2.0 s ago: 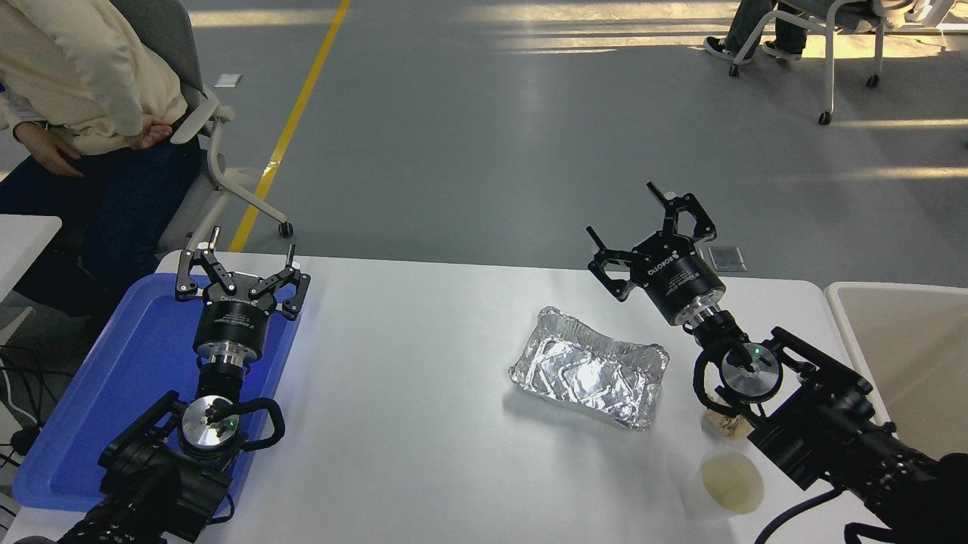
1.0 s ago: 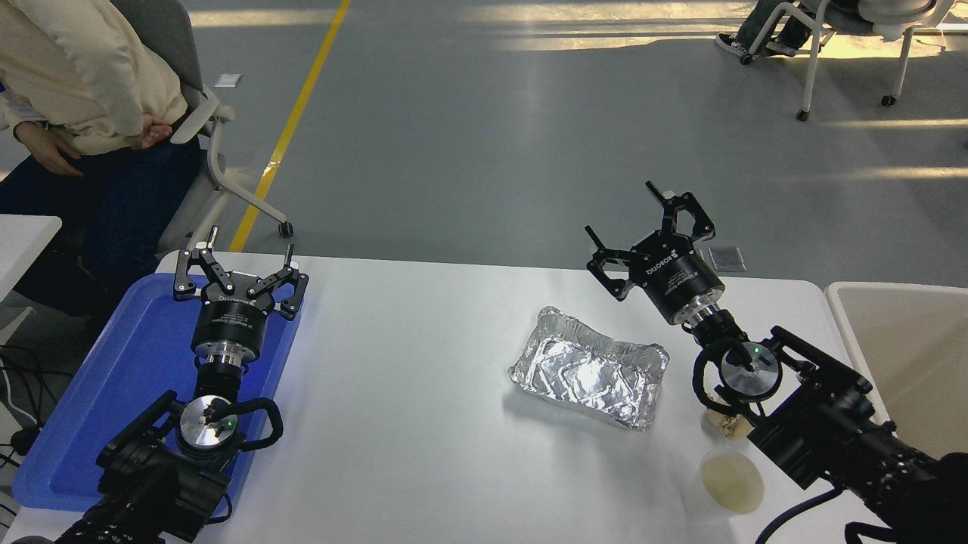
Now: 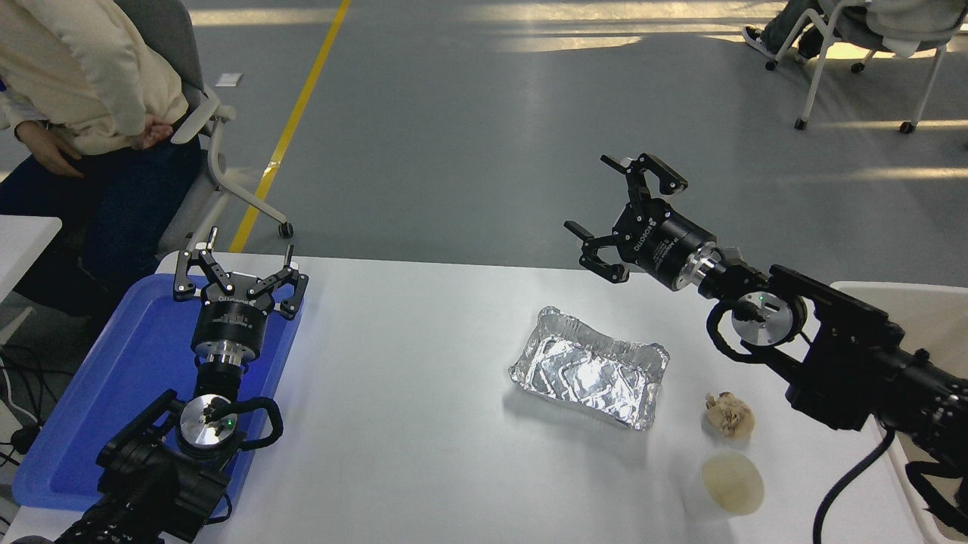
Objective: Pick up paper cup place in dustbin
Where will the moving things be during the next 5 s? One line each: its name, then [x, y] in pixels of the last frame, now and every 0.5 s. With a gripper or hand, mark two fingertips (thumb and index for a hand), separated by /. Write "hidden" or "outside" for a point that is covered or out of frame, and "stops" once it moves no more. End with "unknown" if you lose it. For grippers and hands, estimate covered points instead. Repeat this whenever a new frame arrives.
robot's right gripper: [600, 163]/[572, 225] [610, 188]/[622, 244] [634, 250]/[681, 277] [677, 314]/[737, 314] [729, 359]/[797, 349] [740, 382]/[815, 380] [767, 403]/[843, 398] [774, 432]/[842, 423] [750, 459]/[811, 452] [743, 479]/[802, 471] [736, 487]/[785, 479]

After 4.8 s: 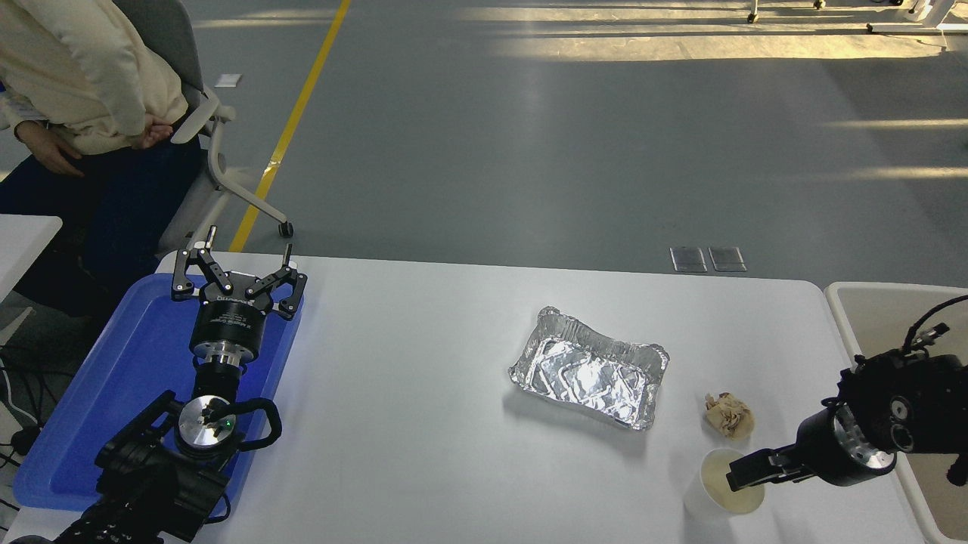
white paper cup: [724, 485] [723, 485] [735, 483] [729, 437] [736, 374] [750, 328] [782, 317] [852, 313] [915, 305] hidden hidden
right hand: [144, 138]/[135, 147] [144, 138]/[135, 147] [144, 138]/[135, 147] [144, 138]/[135, 147] [142, 138]/[143, 145] [195, 128]/[204, 135] [267, 126]/[278, 135] [253, 146]/[262, 154] [237, 148]/[246, 156] stops
robot's right gripper: [737, 483]/[792, 475] [753, 488]/[760, 486] [754, 485]/[754, 485] [746, 448]/[746, 448] [746, 368]/[746, 368] [773, 326]/[773, 326] [793, 314]/[793, 314] [888, 315]/[888, 315] outside outside outside

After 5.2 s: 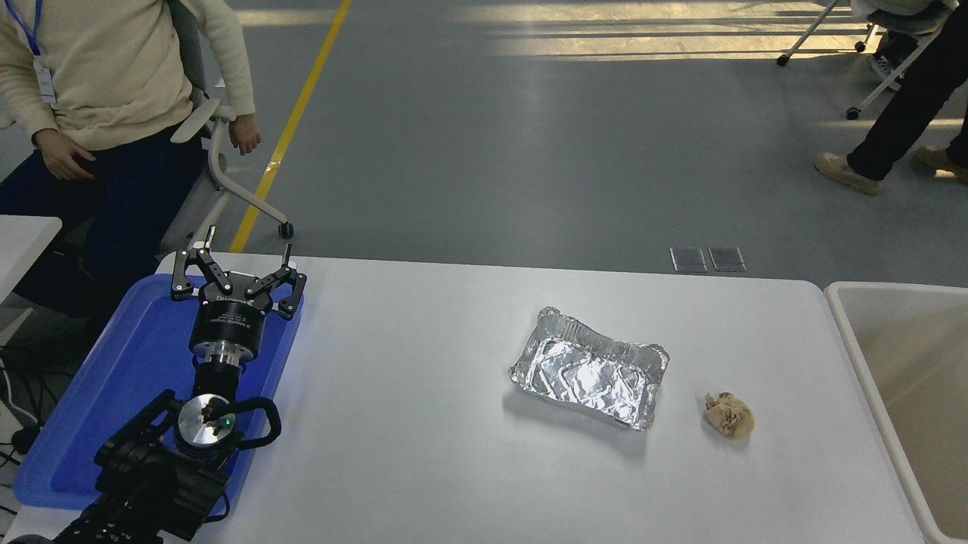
white paper cup: hidden [965, 406] [943, 420] [929, 441] hidden hidden hidden hidden hidden hidden hidden
right hand: [234, 147]/[242, 154] [234, 147]/[244, 153] [234, 147]/[242, 153] [234, 147]/[242, 153] [234, 147]/[242, 153] [299, 123]/[312, 129] [237, 151]/[242, 159] [262, 145]/[275, 151] [264, 145]/[278, 151] [261, 147]/[273, 154] [269, 144]/[280, 150]
robot's right gripper: outside outside outside [923, 425]/outside [921, 415]/outside [891, 374]/[963, 384] [860, 338]/[927, 350] [826, 308]/[888, 321] [783, 283]/[837, 303] [763, 269]/[817, 287] [752, 300]/[813, 301]

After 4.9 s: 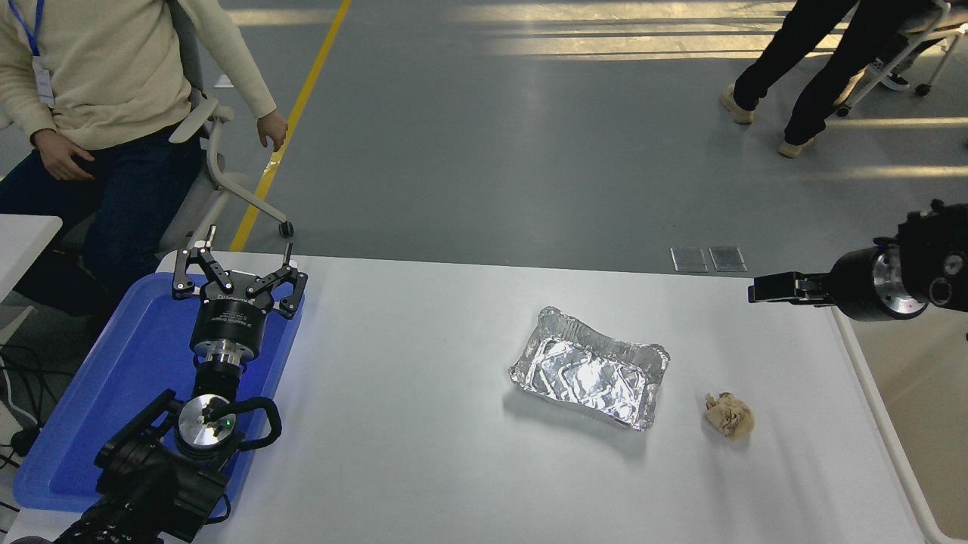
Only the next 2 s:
right hand: [265, 145]/[275, 151] [284, 138]/[298, 145] [292, 135]/[304, 142] [273, 151]/[279, 159] [260, 148]/[271, 154]
robot's right gripper: [753, 294]/[814, 298] [754, 317]/[818, 306] [735, 325]/[801, 305] [686, 348]/[756, 333] [634, 361]/[708, 362]

